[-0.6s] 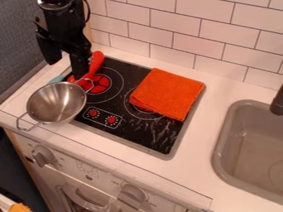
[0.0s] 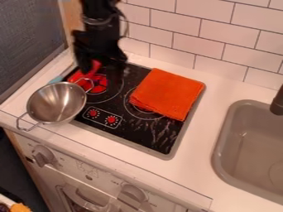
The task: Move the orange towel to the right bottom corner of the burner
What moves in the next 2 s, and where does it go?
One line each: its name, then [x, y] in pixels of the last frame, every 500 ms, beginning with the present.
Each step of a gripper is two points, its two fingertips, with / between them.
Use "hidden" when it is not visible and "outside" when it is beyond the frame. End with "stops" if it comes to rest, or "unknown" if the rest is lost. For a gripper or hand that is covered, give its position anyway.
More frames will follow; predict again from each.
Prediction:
orange towel: [167, 94] [167, 94] [167, 94] [159, 104] [144, 121]
black robot gripper: [85, 72]/[114, 85] [127, 78]/[154, 90] [148, 87]/[175, 98] [137, 100]/[163, 112] [116, 116]/[144, 131]

